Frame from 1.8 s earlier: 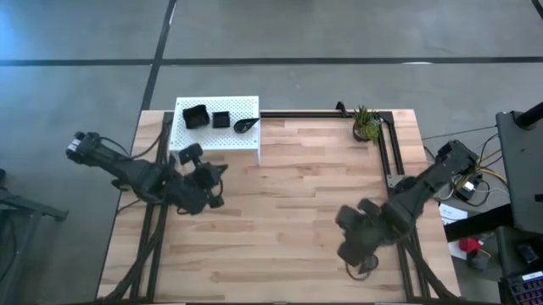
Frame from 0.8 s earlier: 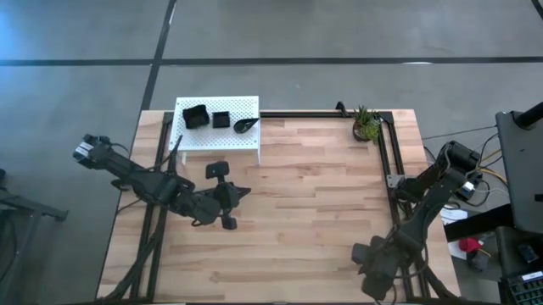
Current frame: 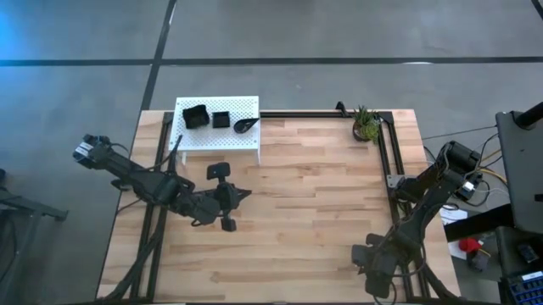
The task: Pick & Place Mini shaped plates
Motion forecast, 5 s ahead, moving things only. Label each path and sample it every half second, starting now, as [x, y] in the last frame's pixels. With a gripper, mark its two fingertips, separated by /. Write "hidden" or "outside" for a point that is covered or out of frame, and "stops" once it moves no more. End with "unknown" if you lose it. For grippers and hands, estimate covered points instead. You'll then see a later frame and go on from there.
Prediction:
robot's right gripper: [367, 276]/[367, 276] [367, 279]/[366, 273] [365, 280]/[365, 274] [375, 286]/[375, 280] [378, 281]/[379, 277] [376, 270]/[380, 268] [370, 270]/[374, 268] [372, 270]/[376, 269] [374, 269]/[377, 268] [373, 269]/[376, 267] [363, 261]/[363, 261]

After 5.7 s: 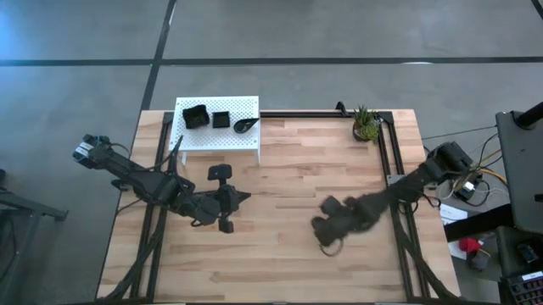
robot's left gripper: [250, 194]/[250, 194] [250, 195]/[250, 195] [250, 195]/[250, 195] [250, 195]/[250, 195] [250, 195]/[250, 195] [255, 199]/[255, 199] [260, 195]/[260, 198] [275, 203]/[275, 207] [283, 203]/[282, 207] [283, 204]/[283, 208] [282, 207]/[282, 210]
robot's right gripper: [329, 226]/[329, 226] [302, 201]/[302, 201] [291, 208]/[291, 208] [290, 209]/[290, 209] [289, 210]/[290, 206] [291, 203]/[292, 199] [305, 207]/[305, 203] [308, 207]/[308, 203] stops

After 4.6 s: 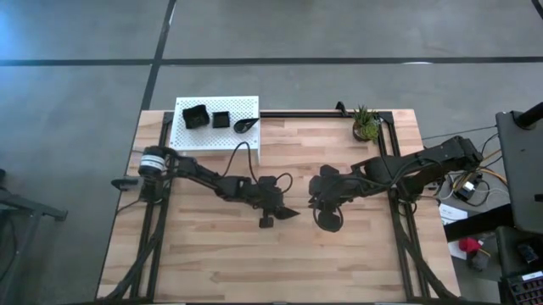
black teardrop-shaped mini plate: [286, 213] [285, 214] [275, 191] [259, 153] [250, 132] [246, 124] stops
robot's left gripper: [282, 205]/[282, 209] [282, 208]/[282, 208] [278, 196]/[278, 196] [258, 154]/[258, 154] [242, 120]/[242, 120] [240, 118]/[240, 118] [239, 117]/[240, 118] [239, 112]/[239, 113] [233, 154]/[233, 154] [213, 165]/[213, 165] [193, 162]/[193, 162]
robot's right gripper: [310, 207]/[310, 204] [310, 207]/[310, 204] [310, 207]/[310, 204] [310, 206]/[311, 204] [310, 206]/[310, 204] [310, 206]/[310, 204] [310, 206]/[310, 204] [310, 197]/[310, 196] [312, 193]/[312, 193] [334, 189]/[334, 189] [351, 184]/[351, 184]

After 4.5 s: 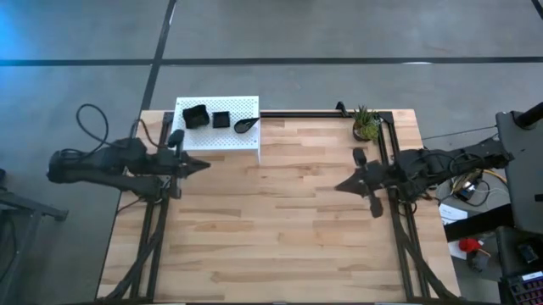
robot's left gripper: [213, 165]/[213, 165] [193, 162]/[193, 162] [182, 161]/[182, 161] [182, 160]/[182, 160] [193, 164]/[193, 164] [210, 175]/[210, 175] [215, 180]/[215, 180] stops
robot's right gripper: [334, 189]/[334, 189] [351, 184]/[351, 184] [367, 180]/[367, 180] [379, 177]/[379, 177] [370, 181]/[370, 181] [351, 193]/[351, 193] [348, 195]/[348, 195] stops

